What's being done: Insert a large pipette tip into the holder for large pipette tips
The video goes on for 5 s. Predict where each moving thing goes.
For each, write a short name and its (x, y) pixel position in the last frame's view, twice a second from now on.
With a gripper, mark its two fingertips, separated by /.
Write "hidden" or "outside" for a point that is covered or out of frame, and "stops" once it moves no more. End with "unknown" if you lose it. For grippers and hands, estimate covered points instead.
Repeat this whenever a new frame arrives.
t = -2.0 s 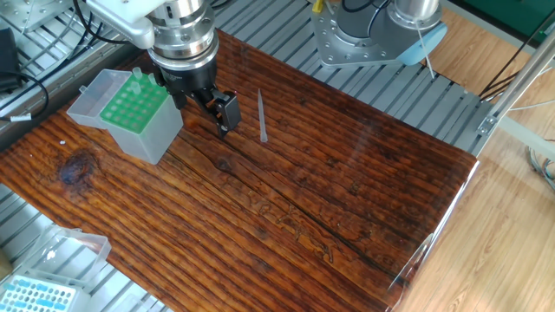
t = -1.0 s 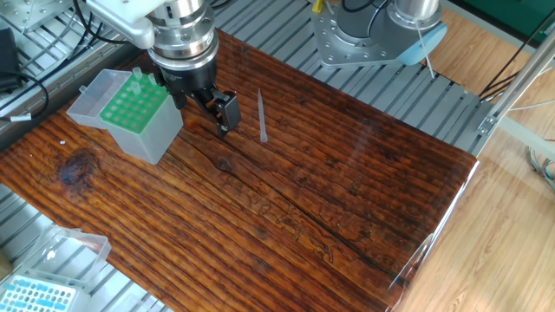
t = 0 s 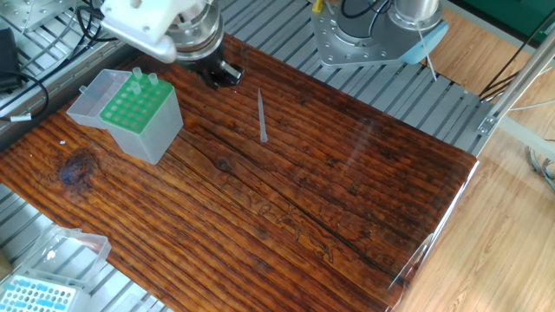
gripper: (216, 84)/(215, 84) (219, 86)/(218, 86) (232, 96)/(232, 96) (244, 105)/(243, 105) (247, 108)/(242, 109) (249, 114)/(244, 116) (258, 117)/(251, 119) (267, 113)/(261, 115) (265, 118)/(259, 119) (267, 121)/(261, 122) (269, 122)/(263, 123)

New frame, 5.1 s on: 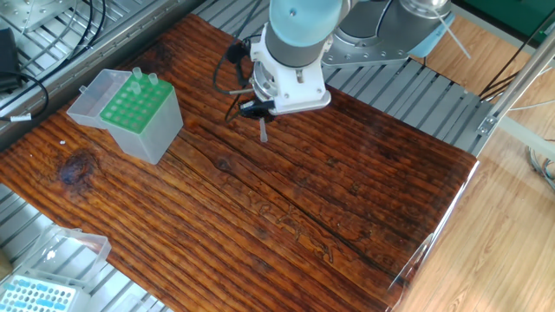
gripper: (273, 118)/(266, 119) (274, 103)/(266, 104) (272, 114)/(259, 116) (271, 117)/(258, 119) (268, 119)/(254, 119) (268, 124)/(253, 123) (259, 126)/(244, 127) (252, 127)/(237, 128) (259, 126)/(244, 128) (267, 132)/(252, 133) (268, 135)/(253, 136)

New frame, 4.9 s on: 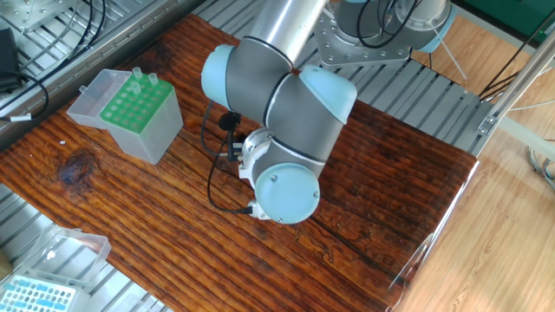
gripper: (267, 133)/(252, 134) (270, 137)/(255, 138) (271, 135)/(255, 136) (275, 137)/(256, 138) (274, 133)/(255, 135) (275, 132)/(255, 134) (276, 132)/(257, 134) (277, 127)/(258, 128) (274, 120)/(255, 123) (273, 118)/(254, 121) (270, 126)/(252, 128)

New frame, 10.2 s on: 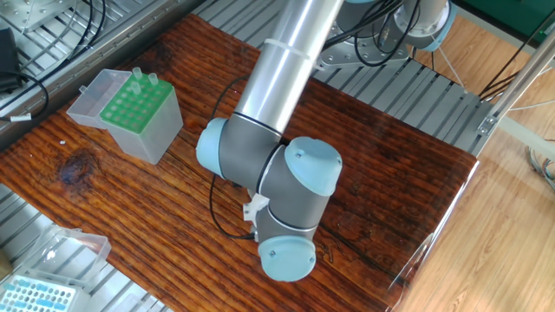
gripper: (269, 130)/(256, 131) (264, 130)/(261, 130) (266, 129)/(266, 129) (270, 119)/(270, 119) (280, 118)/(279, 118) (294, 132)/(293, 132) (304, 123)/(304, 123) (308, 119)/(308, 119) (306, 109)/(305, 108) (301, 110)/(300, 110) (297, 109)/(296, 109)

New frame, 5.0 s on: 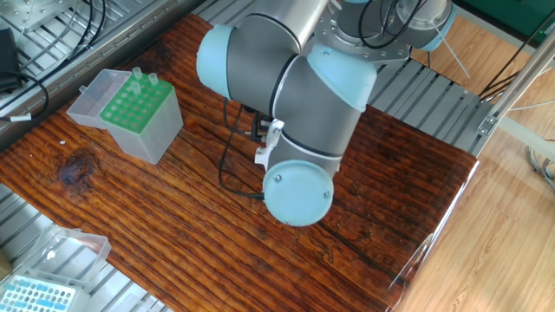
gripper: (297, 110)/(296, 110) (307, 111)/(306, 111) (296, 124)/(296, 124) (279, 145)/(279, 145) (299, 161)/(299, 161) (309, 170)/(309, 170) (301, 169)/(300, 169) (298, 170)/(297, 169) (294, 164)/(293, 164) (290, 154)/(290, 154) (283, 170)/(282, 170)

